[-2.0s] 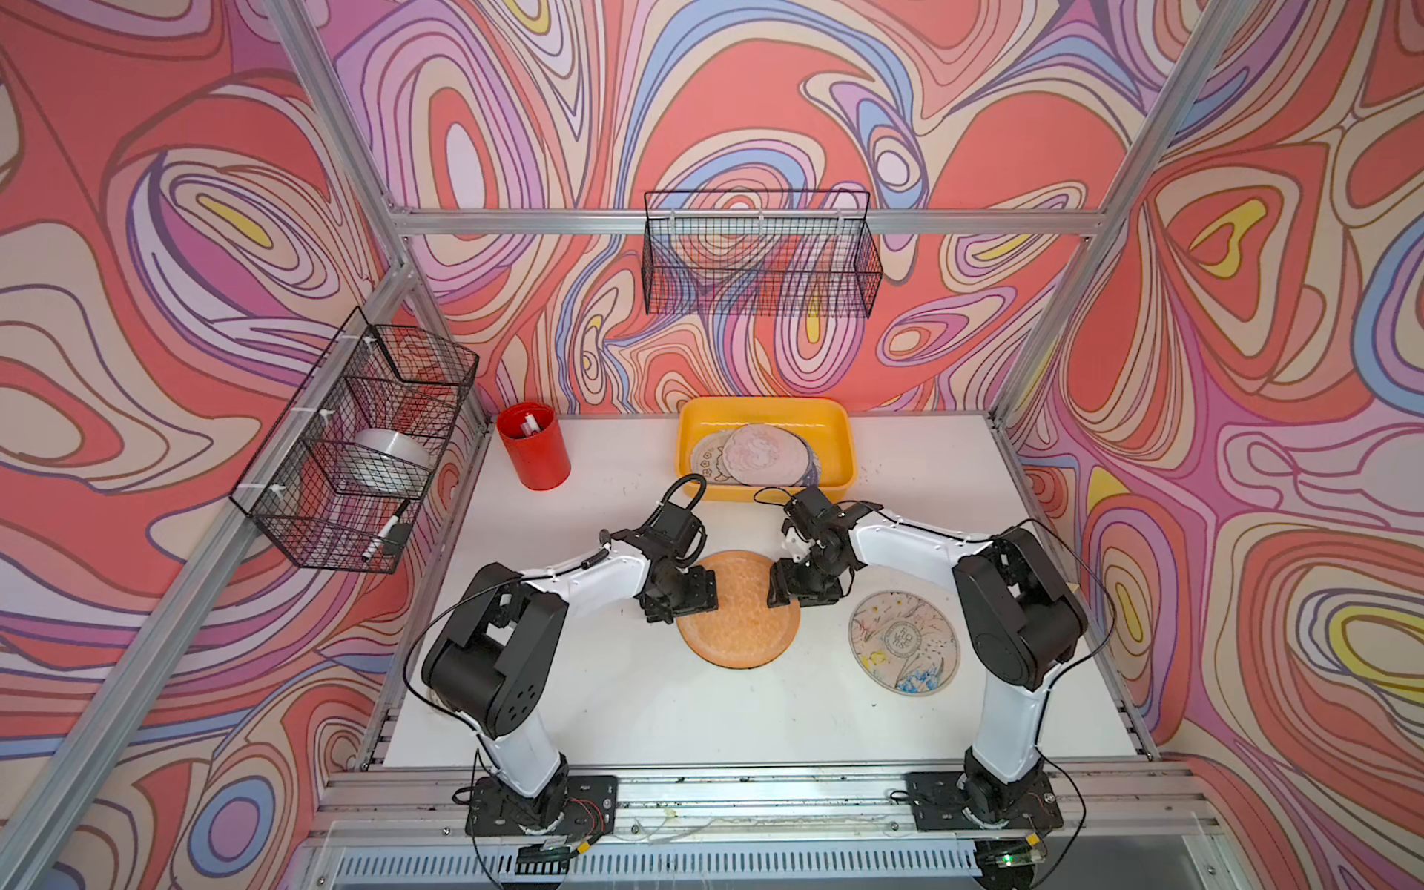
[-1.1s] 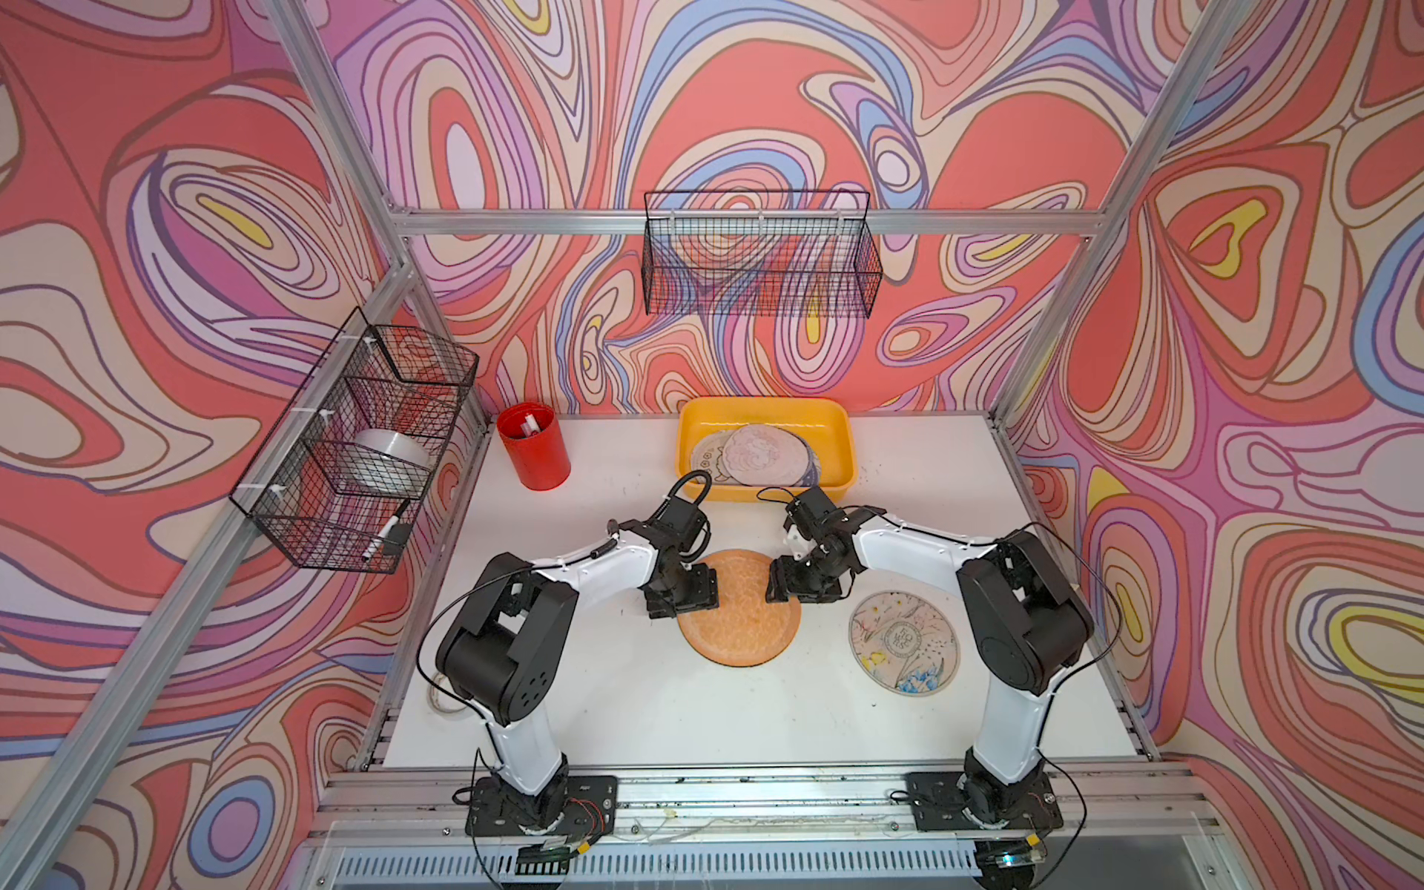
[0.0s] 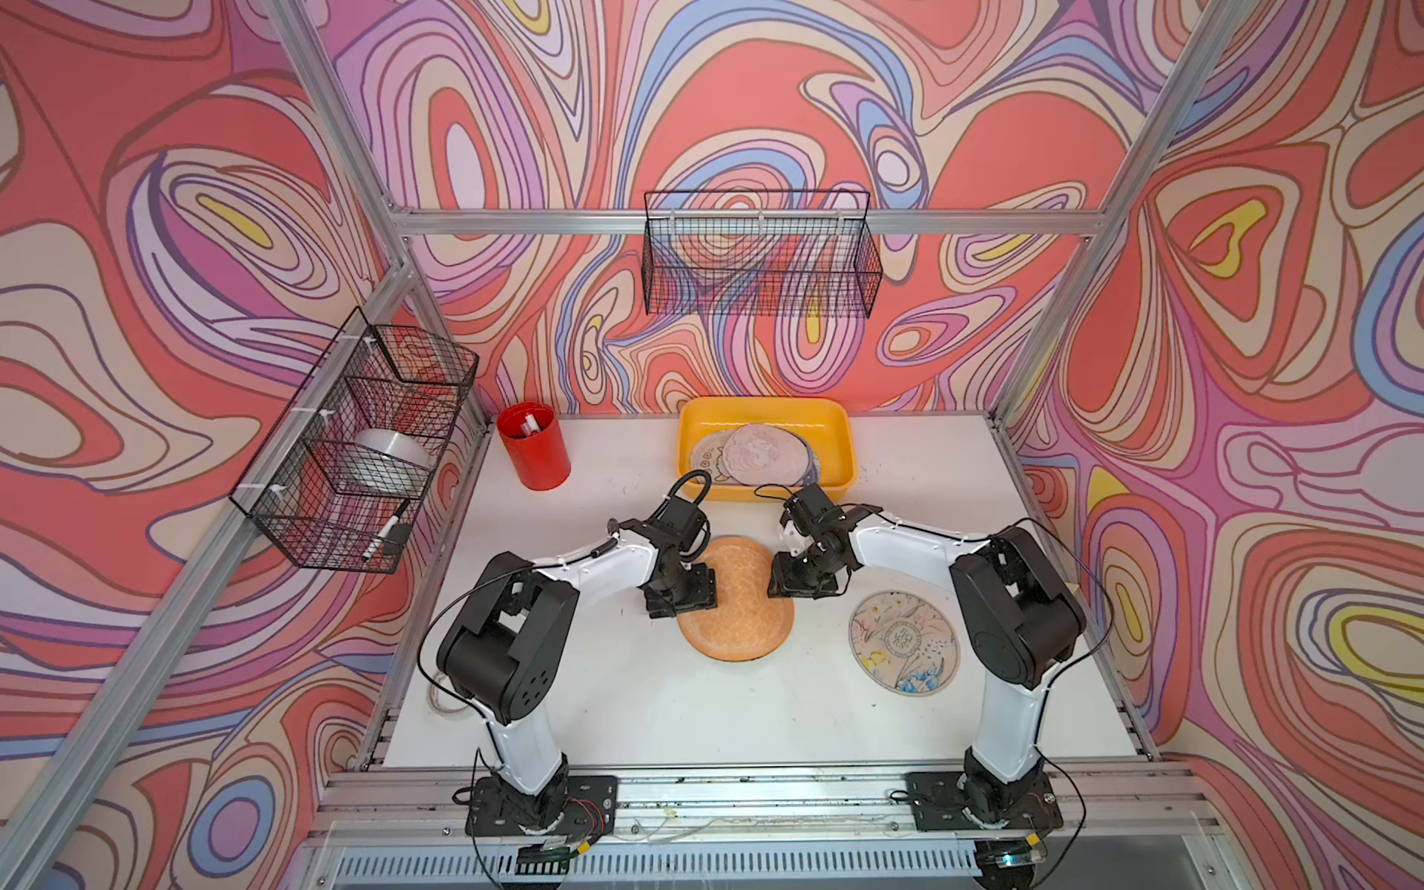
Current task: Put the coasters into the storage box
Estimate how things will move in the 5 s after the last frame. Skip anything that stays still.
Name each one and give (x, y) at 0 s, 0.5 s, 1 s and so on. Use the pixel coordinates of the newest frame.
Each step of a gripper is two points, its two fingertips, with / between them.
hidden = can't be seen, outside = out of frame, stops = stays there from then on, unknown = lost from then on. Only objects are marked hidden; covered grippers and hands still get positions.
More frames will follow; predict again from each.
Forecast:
orange round coaster: (734, 599) (736, 596) (739, 594) (742, 600) (747, 537) (751, 462) (756, 441) stops
robot's left gripper: (680, 613)/(716, 607) (680, 613)/(719, 606) (684, 612)/(722, 605) (683, 612)/(727, 604) (654, 602)/(705, 588) (647, 609)/(698, 596) (646, 608)/(697, 594) (646, 608)/(697, 594) (649, 607)/(699, 593) stops
robot's right gripper: (768, 595)/(789, 595) (754, 592)/(790, 593) (752, 593)/(785, 593) (763, 597)/(770, 597) (762, 537)/(769, 536) (766, 451)/(772, 451) (770, 430)/(775, 431) (781, 445)/(795, 450) (790, 456)/(821, 464) (820, 484)/(866, 499) (890, 554)/(939, 585)

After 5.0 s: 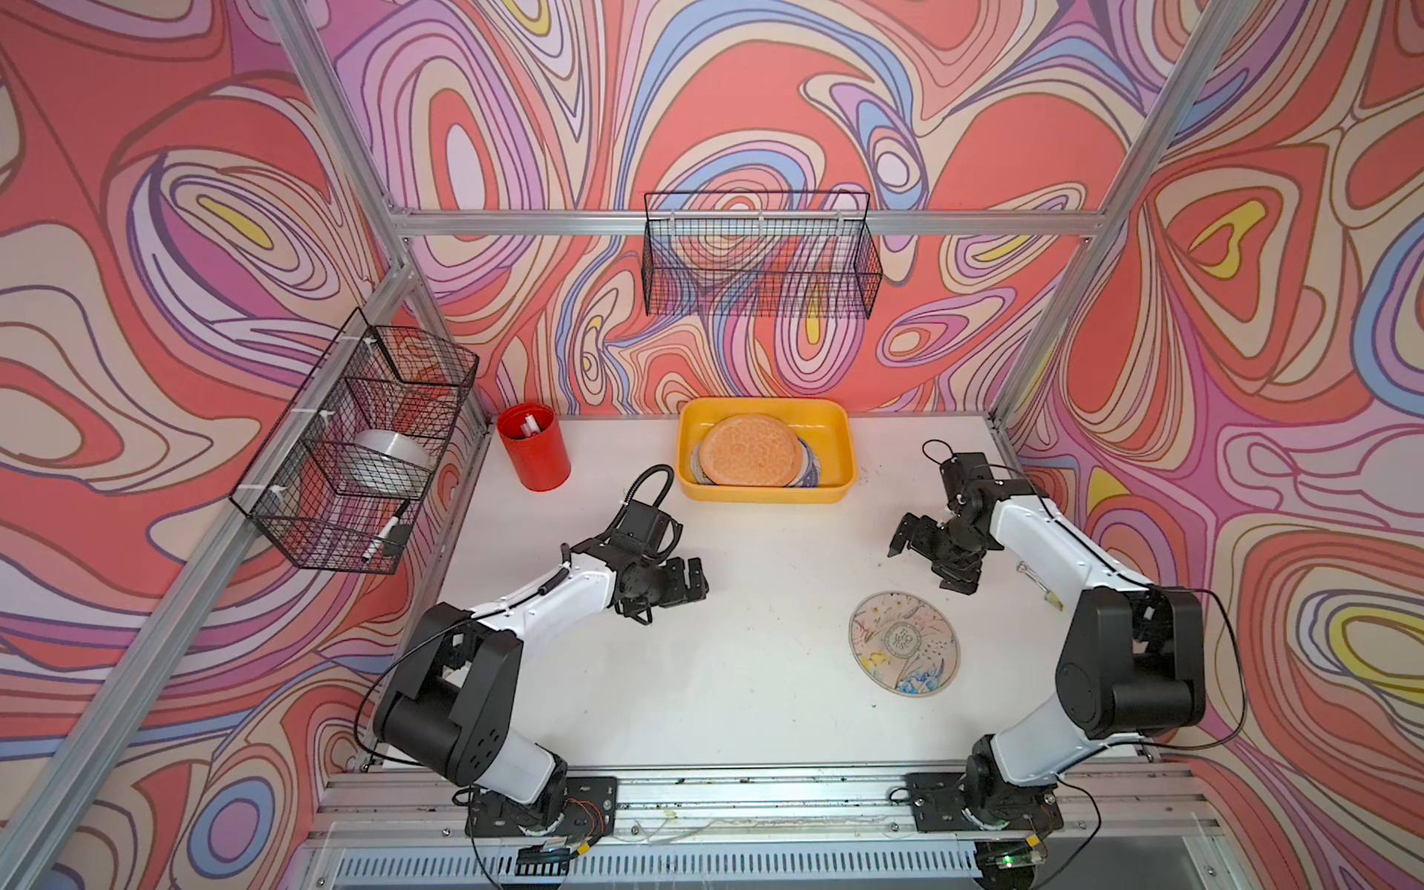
grey floral round coaster: (903, 641) (903, 641) (903, 641) (887, 636) (870, 632) (830, 619) (772, 605) stops
robot's left gripper: (656, 600)/(706, 588) (656, 603)/(706, 591) (656, 603)/(706, 591) (656, 603)/(706, 591) (656, 603)/(706, 591) (660, 603)/(709, 592) (666, 600)/(716, 590) (687, 603)/(735, 598) (702, 601)/(739, 599) stops
robot's right gripper: (890, 554)/(939, 585) (924, 596)/(972, 635) (919, 615)/(963, 658) (912, 611)/(953, 656) (884, 608)/(924, 650) (840, 597)/(883, 630) (781, 580)/(823, 601) (771, 586)/(814, 599) (781, 594)/(818, 601) (782, 601)/(811, 606) (788, 604)/(804, 607)

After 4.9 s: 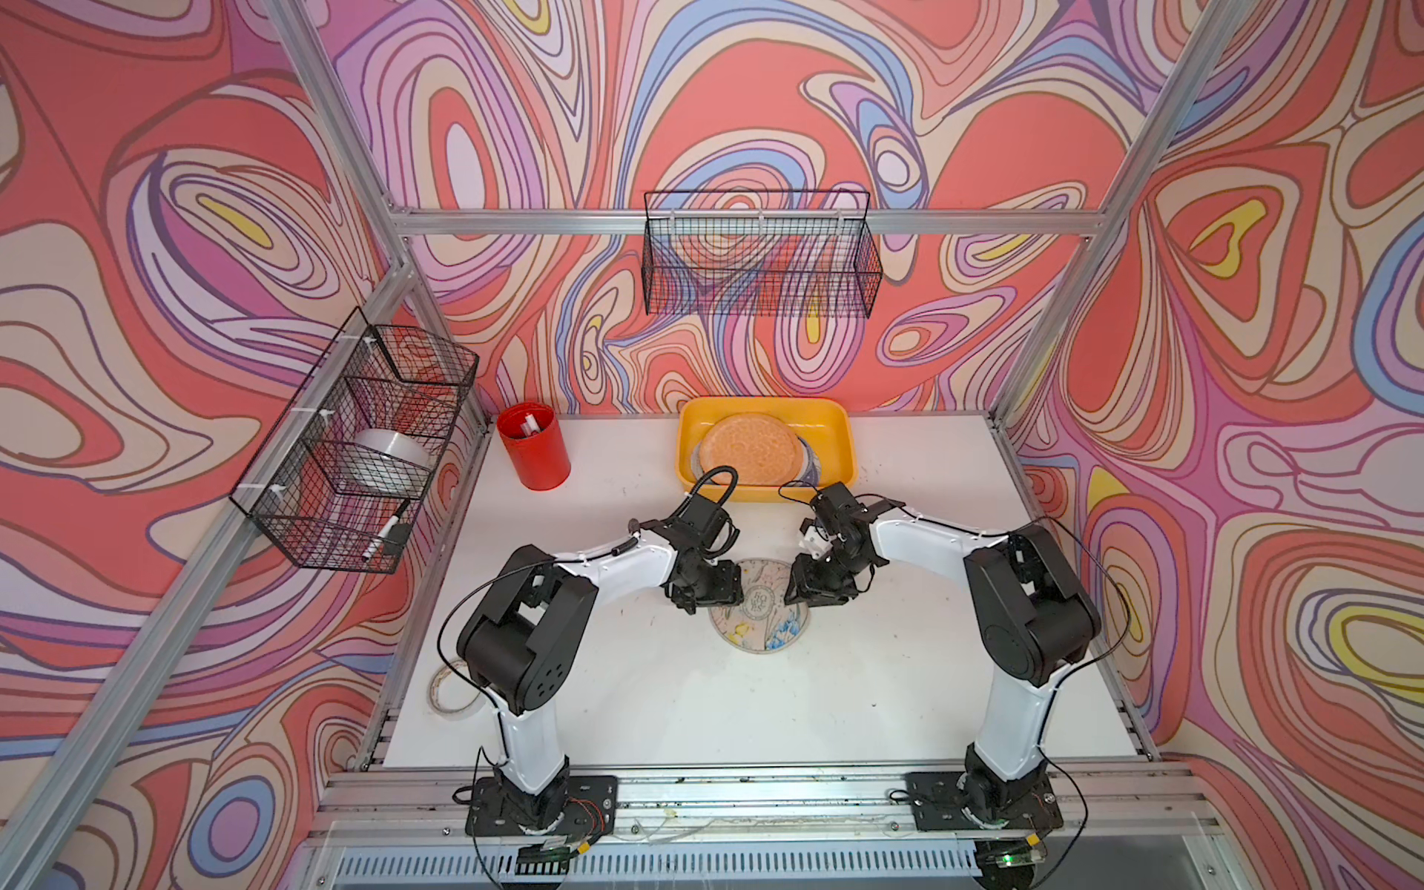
grey floral round coaster: (761, 605) (761, 605) (761, 584) (753, 508) (752, 472) (757, 462) stops
robot's left gripper: (709, 602)/(743, 601) (709, 603)/(746, 600) (687, 605)/(735, 603) (671, 608)/(722, 604) (666, 611)/(718, 605) (665, 611)/(717, 604) (665, 610)/(716, 604) (661, 606)/(713, 599) (617, 578)/(671, 567) (540, 562)/(597, 547) (533, 536)/(589, 528)
robot's right gripper: (786, 603)/(806, 606) (793, 608)/(795, 608) (789, 577)/(791, 577) (775, 504)/(777, 504) (744, 454)/(746, 454) (730, 425)/(732, 426) (782, 454)/(783, 455) (785, 458)/(810, 462) (801, 464)/(846, 466) (872, 491)/(922, 495) (888, 508)/(938, 513)

